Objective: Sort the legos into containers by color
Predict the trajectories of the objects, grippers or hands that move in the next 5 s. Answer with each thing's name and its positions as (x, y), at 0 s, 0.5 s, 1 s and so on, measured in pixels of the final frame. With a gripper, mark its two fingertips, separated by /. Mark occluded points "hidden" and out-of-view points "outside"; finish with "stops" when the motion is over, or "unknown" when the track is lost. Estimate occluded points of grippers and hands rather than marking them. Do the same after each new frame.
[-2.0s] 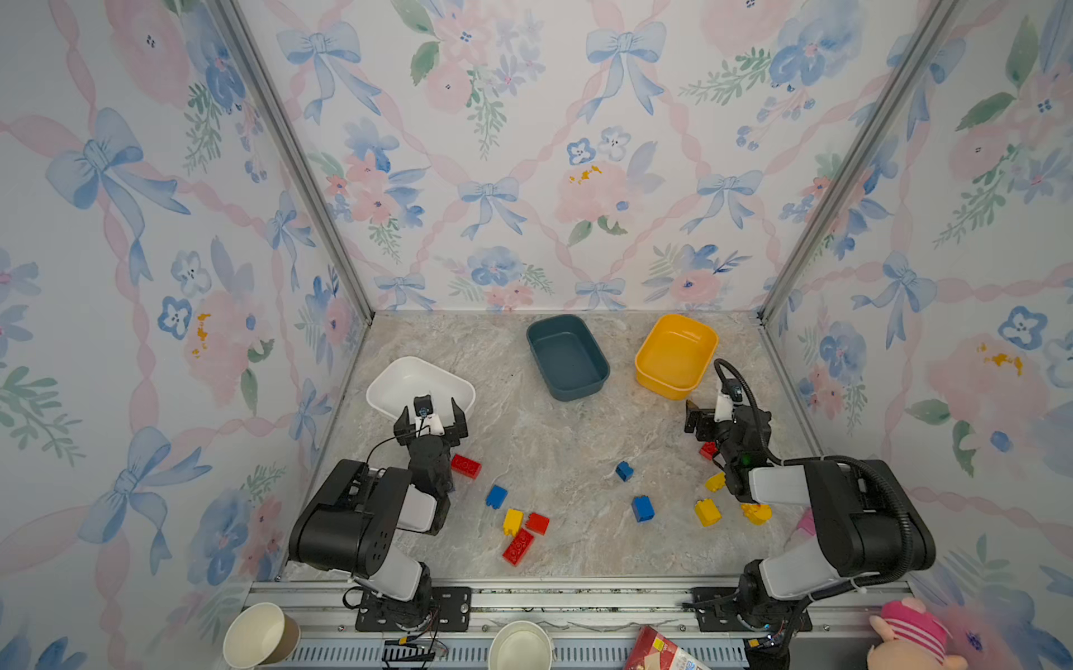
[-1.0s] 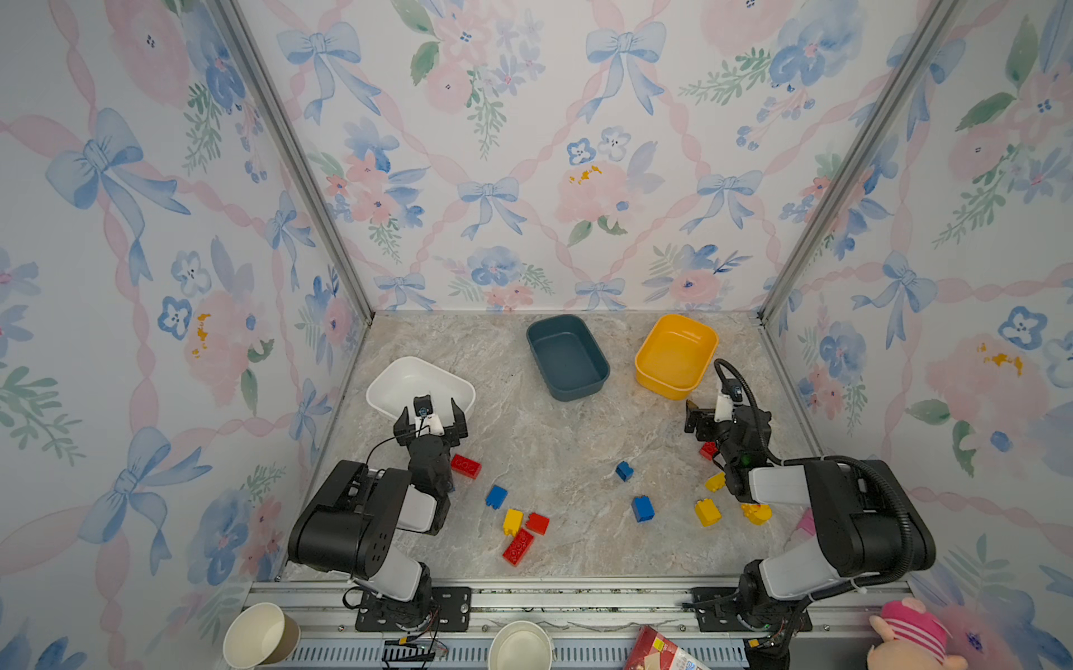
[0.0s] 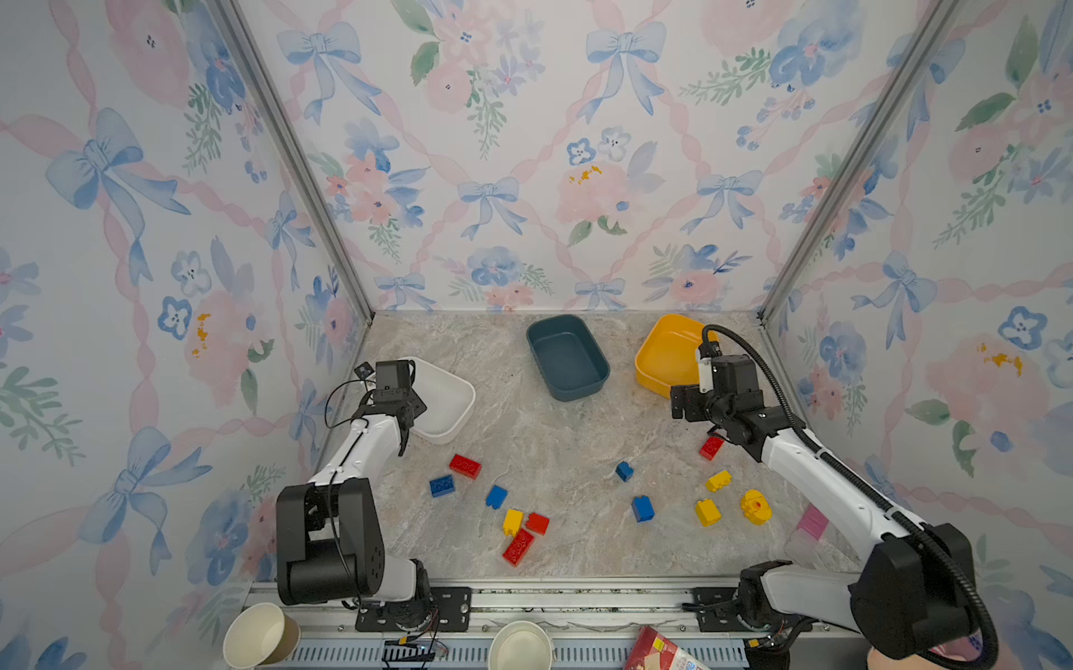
white container: (422, 397) (425, 397) (433, 397) (463, 392) (491, 384) (511, 379) stops
robot's left gripper: (387, 417)/(409, 401) (394, 420)/(412, 407) (401, 421)/(411, 414) (430, 403)/(431, 402) (459, 389)/(460, 389) (481, 380)/(482, 380) (487, 378)/(489, 378) (482, 377)/(492, 376) (473, 360)/(497, 357) (471, 372)/(496, 369) (465, 371)/(490, 367)
robot's right gripper: (671, 393)/(714, 389) (666, 397)/(708, 393) (666, 398)/(708, 394) (667, 400)/(710, 397) (665, 403)/(708, 399) (659, 401)/(702, 397) (630, 388)/(670, 384) (604, 366)/(636, 364) (603, 369)/(620, 368) (609, 367)/(612, 367) (612, 374)/(615, 374)

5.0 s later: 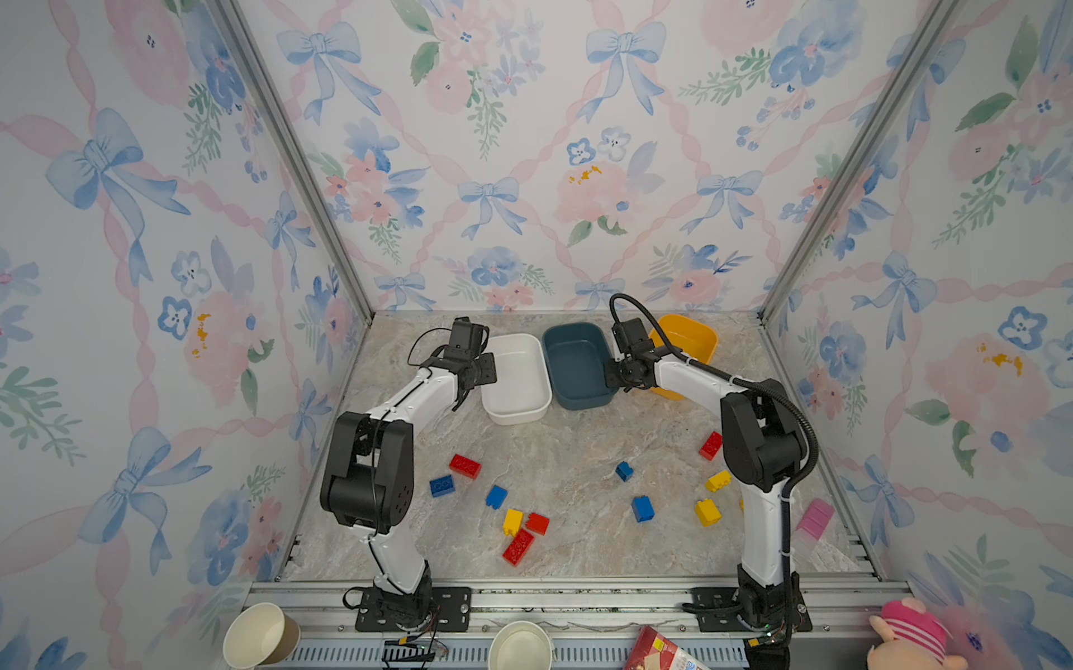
yellow container: (676, 355) (676, 355) (676, 355) (676, 355) (675, 355) (670, 356) (653, 363) (642, 363) (634, 366) stops
robot's left gripper: (465, 371)/(491, 367) (465, 371)/(490, 367) (464, 371)/(490, 367) (460, 372)/(488, 367) (452, 381)/(482, 374) (451, 380)/(481, 373) (450, 380)/(480, 373) (451, 380)/(481, 373) (450, 380)/(481, 373) (450, 378)/(481, 370) (447, 388)/(479, 379)
robot's right gripper: (612, 374)/(615, 374) (608, 380)/(611, 379) (603, 383)/(616, 382) (658, 354)/(686, 358) (692, 371)/(715, 378) (693, 373)/(698, 374) (682, 371)/(685, 371) (673, 367)/(675, 367) (663, 370)/(665, 369) (651, 378)/(671, 374) (665, 376)/(703, 377)

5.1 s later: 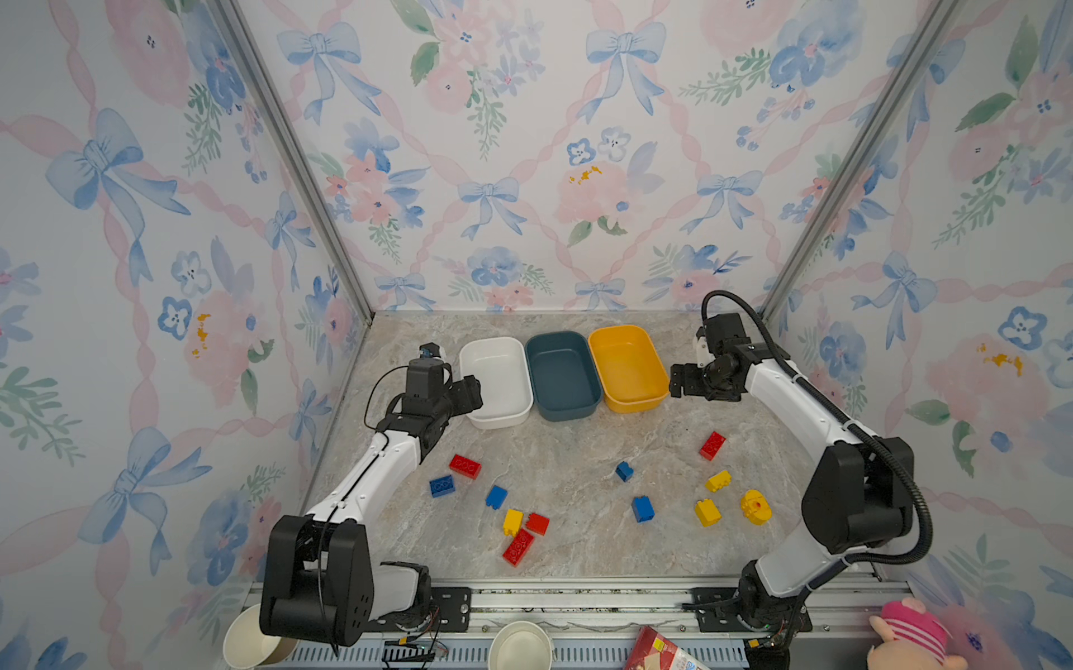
long red lego brick: (713, 444) (713, 444) (713, 444) (713, 445) (706, 442) (670, 420) (609, 391) (572, 390) (566, 397) stops
robot's left gripper: (447, 392)/(479, 384) (448, 406)/(480, 397) (448, 407)/(481, 398) (449, 407)/(482, 398) (449, 406)/(482, 397) (448, 406)/(482, 397) (448, 412)/(482, 403) stops
robot's right gripper: (671, 387)/(711, 390) (696, 426)/(738, 442) (699, 434)/(734, 451) (700, 439)/(723, 451) (704, 441)/(716, 447) (665, 411)/(678, 415) (590, 381)/(603, 382) (560, 382)/(572, 382) (556, 386)/(576, 386) (572, 385)/(597, 385) (615, 407)/(645, 412)

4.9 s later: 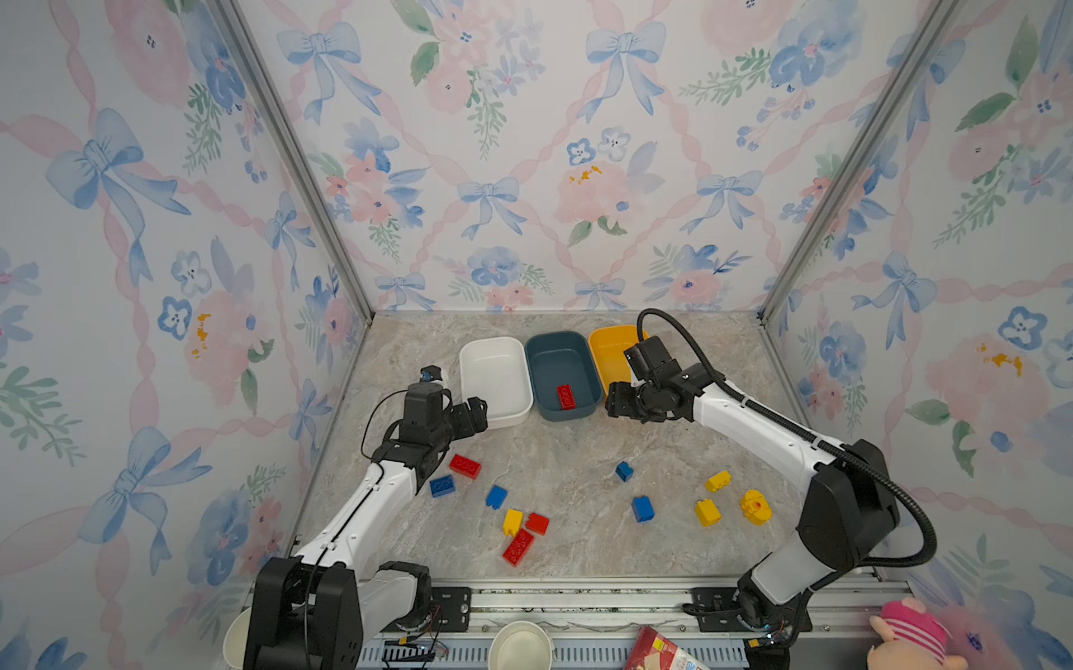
small yellow lego brick: (718, 481) (718, 481) (718, 481) (718, 481) (718, 481) (718, 481) (703, 456) (672, 416) (644, 392) (625, 384) (624, 387)
robot's left gripper: (451, 414)/(485, 405) (452, 417)/(486, 407) (455, 429)/(489, 418) (454, 432)/(489, 421) (454, 432)/(489, 421) (454, 434)/(490, 423) (454, 436)/(489, 424) (454, 437)/(489, 426) (454, 438)/(490, 426) (453, 442)/(488, 430) (451, 452)/(484, 439)
robot's right gripper: (606, 404)/(635, 408) (651, 429)/(687, 441) (694, 459)/(734, 481) (705, 470)/(737, 492) (706, 473)/(727, 489) (709, 476)/(721, 485) (703, 458)/(714, 466) (663, 409)/(675, 414) (633, 373)/(644, 376) (615, 376)/(632, 381) (618, 373)/(640, 379)

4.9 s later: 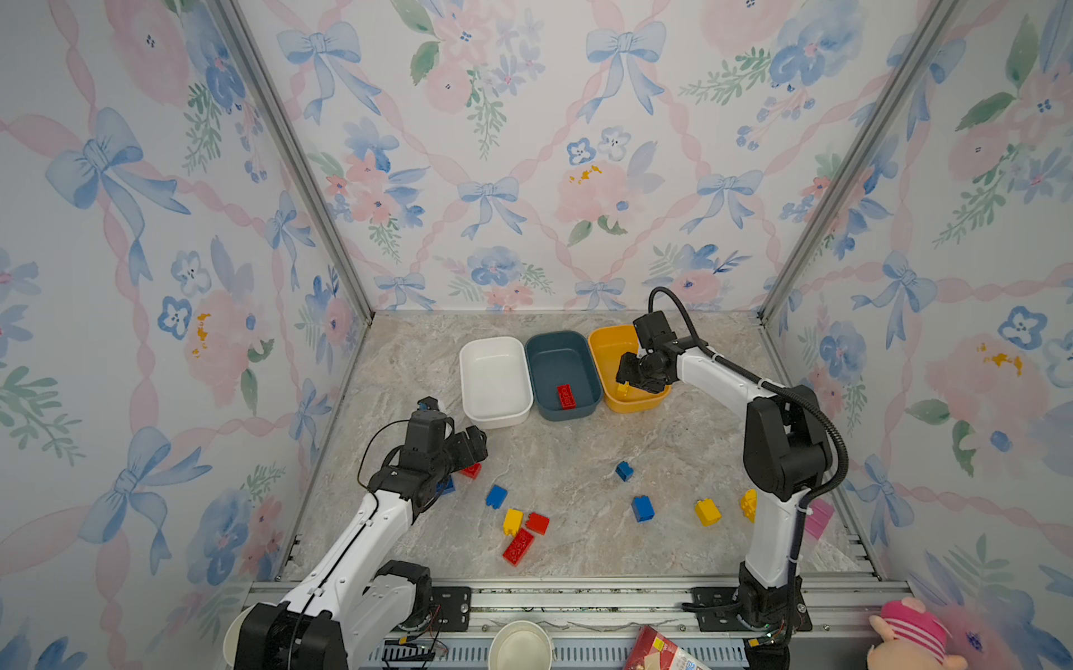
long red lego brick: (464, 466) (464, 466) (464, 466) (464, 466) hidden hidden hidden hidden hidden hidden (547, 397)
robot's left gripper: (451, 450)/(485, 437) (454, 461)/(485, 447) (459, 474)/(483, 458) (459, 473)/(482, 456) (460, 475)/(483, 459) (465, 473)/(481, 462) (467, 470)/(477, 462) (504, 434)/(516, 429) (537, 395)/(549, 393) (545, 385)/(556, 384) (543, 387)/(565, 385)
robot's right gripper: (616, 376)/(637, 383) (625, 372)/(650, 380) (636, 381)/(668, 391) (640, 385)/(674, 395) (640, 385)/(674, 395) (640, 387)/(674, 397) (640, 387)/(674, 397) (643, 391)/(678, 401) (644, 397)/(684, 409) stops

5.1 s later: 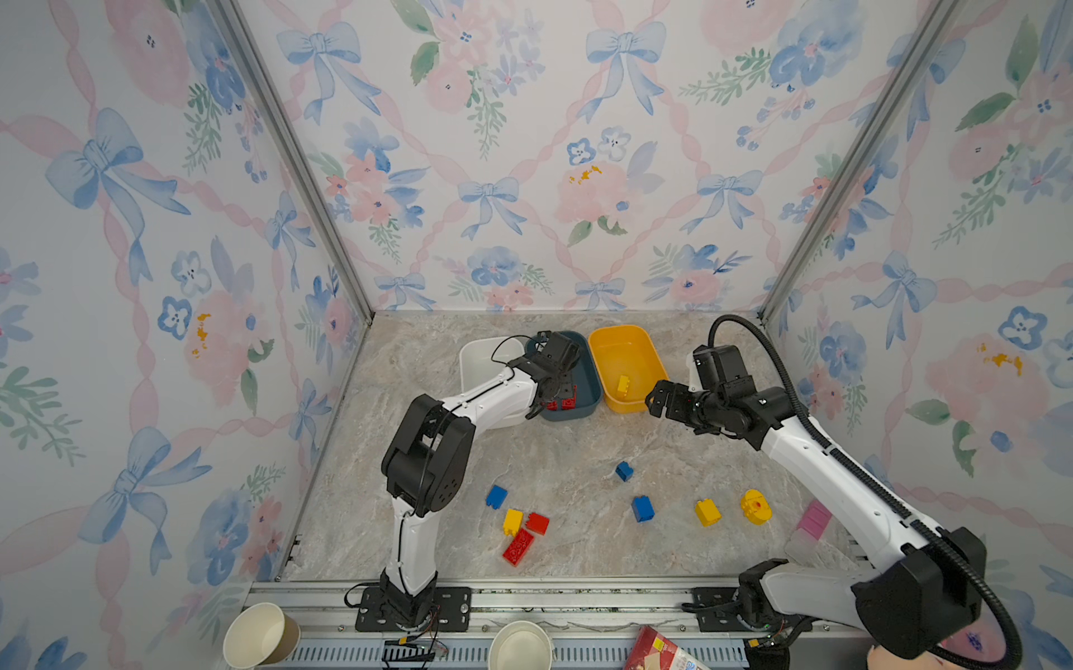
robot's left gripper: (542, 387)/(567, 384) (534, 386)/(564, 383) (520, 399)/(555, 394) (506, 418)/(543, 411) (498, 424)/(535, 415) (489, 428)/(525, 417) (485, 436)/(521, 425) (480, 437)/(517, 425) stops
robot's right gripper: (647, 400)/(686, 412) (647, 408)/(687, 420) (634, 431)/(676, 438) (619, 456)/(658, 454) (612, 471)/(645, 465) (613, 476)/(634, 470) (618, 474)/(628, 471) (605, 461)/(615, 458) (567, 427)/(576, 424) (531, 406)/(540, 403) (506, 396)/(515, 394)

